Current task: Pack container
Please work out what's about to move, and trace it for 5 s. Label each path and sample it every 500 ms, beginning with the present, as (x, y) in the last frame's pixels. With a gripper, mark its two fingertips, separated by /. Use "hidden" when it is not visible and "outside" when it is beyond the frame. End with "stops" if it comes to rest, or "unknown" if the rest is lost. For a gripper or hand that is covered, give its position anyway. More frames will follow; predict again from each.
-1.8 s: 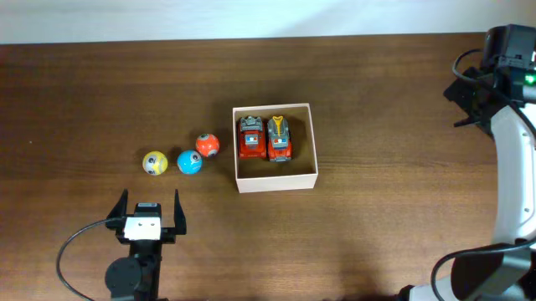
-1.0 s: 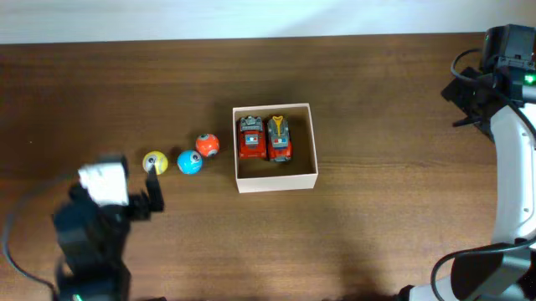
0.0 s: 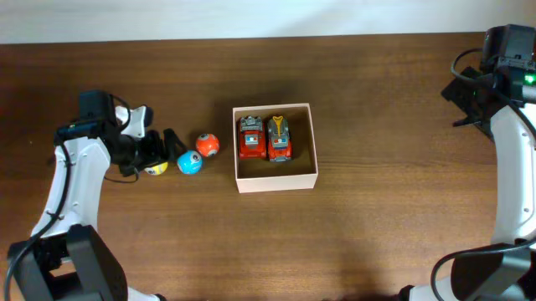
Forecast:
yellow ball: (155, 163) (155, 163) (155, 163) (155, 163) (155, 163) (155, 164) (157, 153) (161, 133) hidden hidden hidden
robot's left gripper: (153, 162)/(185, 150) (127, 159)/(164, 146) (131, 170)/(166, 155) (134, 175)/(168, 160) (134, 173)/(168, 159) (144, 170)/(160, 163) (152, 163)/(167, 156) (172, 118)/(185, 113) (243, 130)/(257, 137) (248, 139)/(261, 150) (241, 145)/(261, 162)

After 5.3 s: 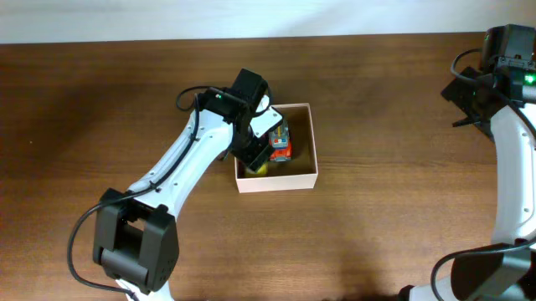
blue ball: hidden (189, 162) (189, 162) (189, 162) (189, 162) (188, 163) (187, 156) (204, 142) (247, 141) (272, 158) (277, 165)
robot's left gripper: (240, 143)/(263, 162) (205, 123)/(237, 136) (169, 138)/(207, 148) (170, 153)/(207, 162) (173, 156)/(209, 165) (182, 158)/(198, 163) (182, 163)/(196, 167) (194, 129)/(208, 132) (250, 133)/(261, 142) (266, 150)/(275, 159) (264, 153)/(279, 167)

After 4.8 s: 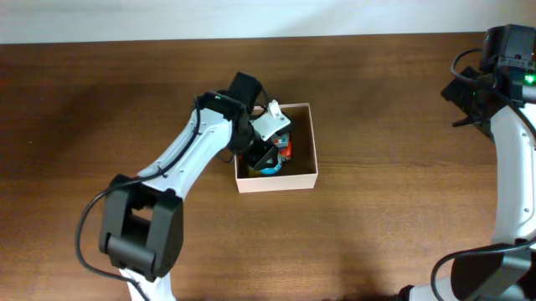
blue ball: (271, 163) (287, 168) (296, 169) stops
red-orange ball: hidden hidden (208, 145) (208, 145) (208, 145) (207, 146) (205, 151) (202, 156) (212, 154) (224, 198) (229, 242)
robot's left gripper: (267, 155)/(276, 164) (262, 151)/(280, 169) (261, 129)/(278, 146) (193, 104)/(221, 112) (179, 120)/(208, 121) (190, 137)/(216, 137) (198, 145)/(216, 145) (199, 151)/(212, 151) (207, 121)/(221, 122) (256, 134)/(267, 141) (238, 128)/(251, 134)

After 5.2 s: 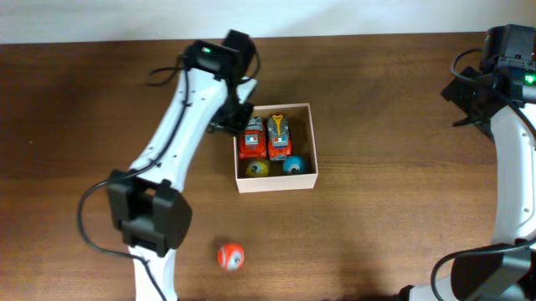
red-orange ball: (230, 257) (242, 292) (248, 294) (243, 294) (244, 294) (245, 294) (245, 294) (246, 295) (249, 295) (254, 285) (263, 264)
robot's left gripper: (222, 129)/(236, 133) (204, 137)/(221, 140) (214, 165)/(232, 171) (216, 218)/(237, 225) (226, 259)/(254, 268) (223, 281)/(252, 290) (226, 293)/outside (235, 296)/outside (239, 290)/outside (245, 291)/(257, 298) (249, 273)/(258, 278)

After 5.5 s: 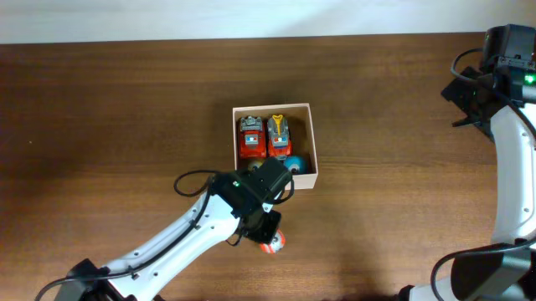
red-orange ball: (271, 241) (290, 242) (298, 265) (294, 272) (286, 266) (278, 256) (288, 268) (294, 277) (296, 271) hidden hidden
robot's left gripper: (256, 230)/(263, 233) (254, 220)/(281, 230) (262, 231)/(288, 252) (269, 240)/(292, 262) (273, 253)/(294, 279) (276, 243)/(294, 274) (269, 230)/(287, 261) (275, 246)/(293, 281) (279, 259)/(298, 293) (282, 239)/(299, 275) (282, 222)/(301, 259)

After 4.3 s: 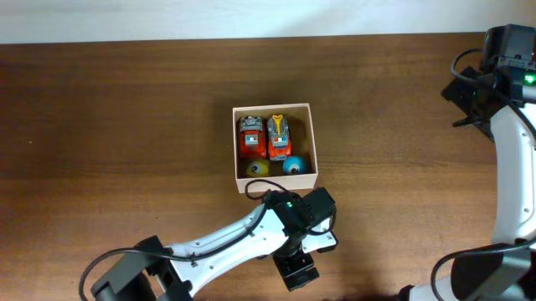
red-orange ball: hidden hidden hidden (288, 256) (285, 255) (289, 248) hidden hidden (278, 169) (275, 172) (275, 172)
robot's left gripper: (284, 249)/(302, 285) (283, 222)/(302, 259) (280, 232)/(299, 269) (282, 240)/(295, 267) (285, 247)/(291, 259) (289, 237)/(296, 250) (303, 211)/(310, 224) (267, 141)/(279, 148) (254, 138)/(258, 140) (246, 132)/(267, 140) (195, 91)/(240, 94)

